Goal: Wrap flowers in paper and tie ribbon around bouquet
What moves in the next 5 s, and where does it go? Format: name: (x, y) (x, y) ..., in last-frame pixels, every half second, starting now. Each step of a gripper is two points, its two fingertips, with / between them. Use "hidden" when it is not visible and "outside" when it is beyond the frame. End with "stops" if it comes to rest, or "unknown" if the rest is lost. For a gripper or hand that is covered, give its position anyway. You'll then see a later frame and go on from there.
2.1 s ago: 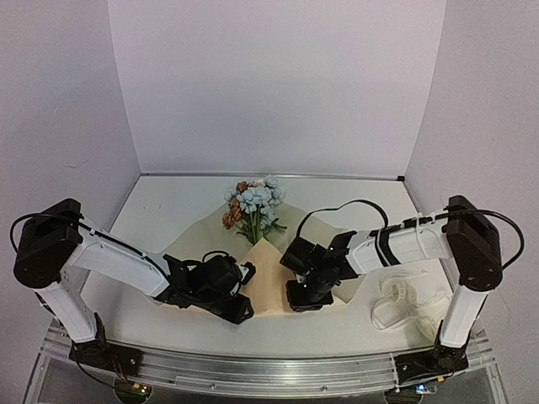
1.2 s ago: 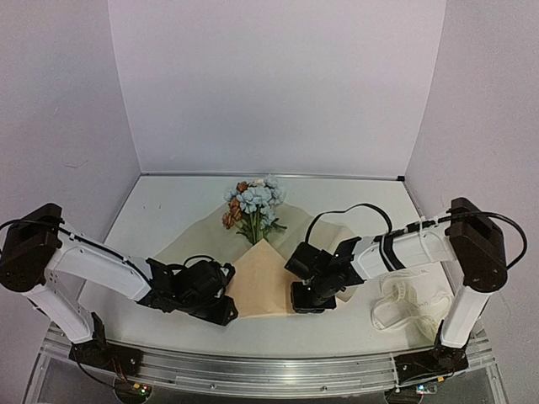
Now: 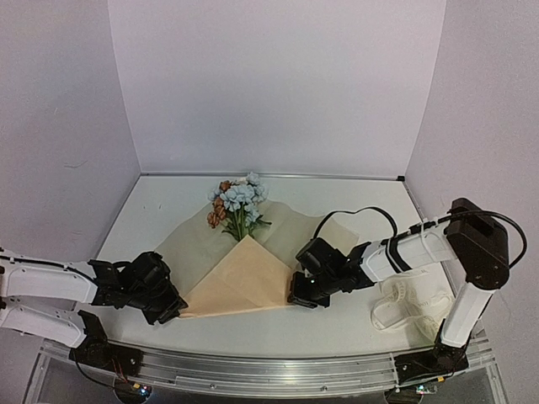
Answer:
left gripper: (187, 306)/(179, 315) (172, 303)/(165, 314) (184, 275)/(181, 278) (238, 278)/(236, 283) (245, 283)/(242, 288) (252, 288)/(249, 292) (258, 290)/(255, 294) (273, 288)/(270, 292) (288, 302)/(285, 306) (288, 304)/(285, 308) (282, 299)/(280, 302)
right gripper: (288, 299)/(290, 302) (285, 296)/(288, 300) (291, 298)/(294, 302) (312, 300)/(315, 304) (317, 293)/(320, 299) (322, 287)/(325, 293) (326, 284)/(329, 290) (330, 288)/(332, 293) (326, 288)/(329, 293) (320, 287)/(322, 291) (321, 287)/(323, 291)

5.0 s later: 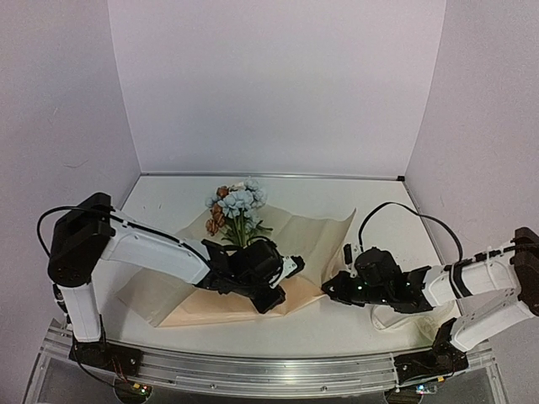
peach wrapping paper: (241, 266) (243, 271) (244, 273) (235, 276) (226, 279) stops
left gripper: (285, 298)/(282, 301) (248, 307)/(245, 311) (227, 319)/(224, 322) (228, 317)/(226, 321) (230, 316)/(227, 319) (226, 302)/(223, 305) (212, 254)/(208, 260) (217, 243)/(201, 258) (217, 247)/(207, 258) (218, 252)/(212, 258) (217, 254)/(215, 257)
right gripper: (321, 287)/(323, 290) (328, 292)/(329, 295) (331, 290)/(333, 293) (297, 291)/(299, 295) (263, 293)/(265, 297) (252, 302)/(253, 306) (250, 302)/(252, 306) (250, 302)/(252, 305) (250, 300)/(253, 304) stops

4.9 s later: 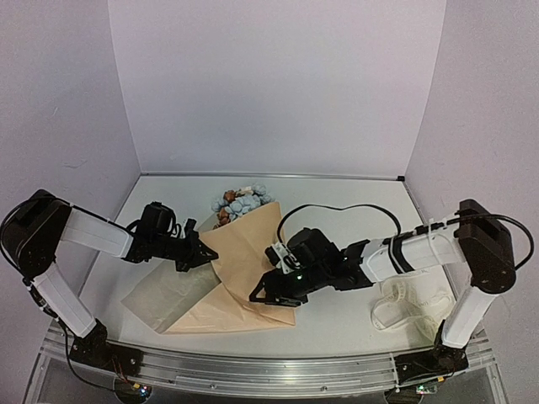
peach wrapping paper: (223, 279) (222, 278) (221, 277) (220, 277) (219, 276) (219, 275) (219, 274) (218, 271) (217, 268) (215, 265) (214, 263)
left gripper: (218, 255)/(216, 258) (211, 250)/(209, 253) (205, 245)/(201, 248) (246, 287)/(243, 291) (253, 314)/(251, 317) (250, 318)/(249, 321) (249, 315)/(247, 319) (246, 313)/(244, 317) (241, 309)/(239, 313) (235, 305)/(233, 310) (231, 303)/(229, 307)
right gripper: (249, 297)/(255, 301) (259, 306)/(263, 310) (269, 315)/(271, 319) (268, 317)/(271, 320) (267, 317)/(269, 321) (265, 306)/(268, 310) (267, 277)/(269, 281) (274, 253)/(277, 257) (282, 237)/(287, 244) (290, 220)/(297, 230) (290, 212)/(299, 225)

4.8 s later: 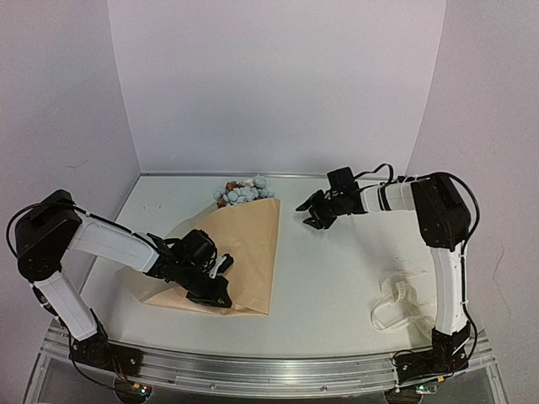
peach wrapping paper: (214, 263) (214, 263) (214, 263) (218, 264) (242, 262) (249, 261) (245, 262) (242, 263) (239, 263) stops
blue and orange flower bunch: (242, 216) (242, 216) (242, 217) (247, 218) (277, 225) (288, 228) (288, 228) stops
left gripper: (232, 303)/(230, 307) (230, 304)/(228, 307) (230, 305)/(228, 308) (230, 304)/(228, 309) (238, 296)/(236, 300) (227, 295)/(225, 299) (199, 300)/(197, 304) (186, 295)/(183, 298) (196, 295)/(194, 298) (202, 297)/(199, 300) (194, 294)/(191, 298)
right gripper: (296, 210)/(303, 221) (279, 218)/(290, 232) (277, 225)/(284, 233) (281, 231)/(285, 235) (305, 243)/(316, 251) (298, 259)/(310, 266) (267, 278)/(275, 282) (247, 291)/(254, 294) (236, 292)/(242, 296) (227, 292)/(232, 296) (224, 297)/(228, 301)

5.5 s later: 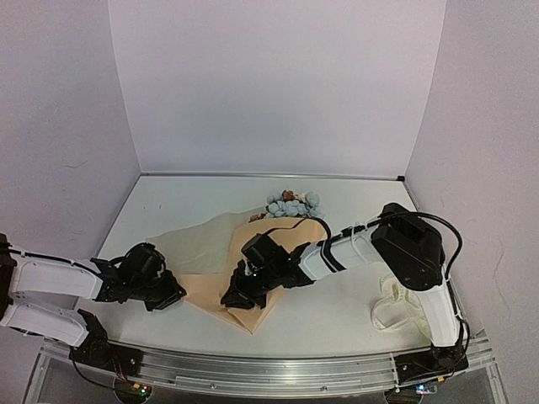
left gripper: (186, 292)/(184, 295) (172, 285)/(166, 293) (157, 278)/(147, 290) (162, 276)/(157, 284) (159, 270)/(157, 274) (173, 255)/(172, 259) (191, 241)/(189, 245) (180, 264)/(173, 272) (173, 278)/(163, 288) (173, 275)/(168, 281) (177, 267)/(175, 270)

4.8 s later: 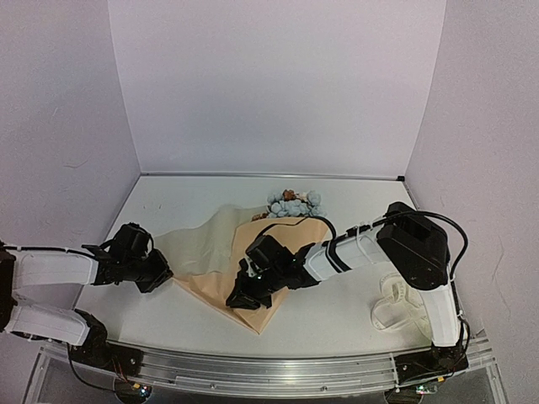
peach wrapping paper: (241, 262) (247, 260) (248, 260) (247, 260) (245, 261) (247, 261) (261, 263) (269, 260) stops
left gripper: (174, 274)/(171, 277) (182, 257)/(180, 261) (183, 254)/(181, 257) (182, 253)/(180, 257) (179, 259)/(177, 262) (183, 259)/(181, 262) (213, 256)/(211, 260) (236, 251)/(234, 254) (235, 250)/(234, 253) (247, 259)/(245, 262) (253, 259)/(251, 263)
right gripper: (226, 303)/(230, 306) (226, 303)/(230, 306) (231, 311)/(235, 314) (237, 321)/(242, 324) (252, 314)/(256, 318) (275, 309)/(278, 312) (257, 304)/(259, 308) (250, 300)/(253, 303) (245, 291)/(248, 294) (257, 289)/(260, 292) (272, 284)/(276, 288)

